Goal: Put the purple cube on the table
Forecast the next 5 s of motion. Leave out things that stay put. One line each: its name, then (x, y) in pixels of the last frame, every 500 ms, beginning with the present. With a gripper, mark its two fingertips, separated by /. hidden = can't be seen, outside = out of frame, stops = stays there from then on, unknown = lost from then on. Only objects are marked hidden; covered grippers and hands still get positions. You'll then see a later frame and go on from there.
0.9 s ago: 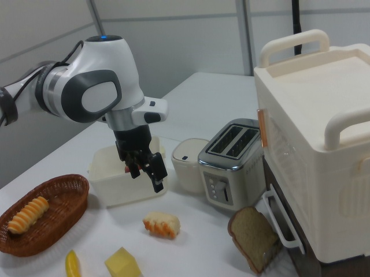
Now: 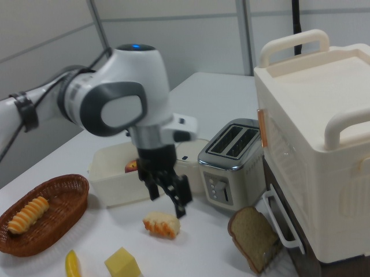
purple cube: hidden hidden hidden hidden hidden hidden hidden hidden hidden (165, 245) (151, 263)
gripper: (180, 215)/(157, 199) outside/(195, 258) outside outside outside outside outside outside (208, 272)/(188, 264) (173, 247)/(152, 239) (166, 225)/(142, 215)

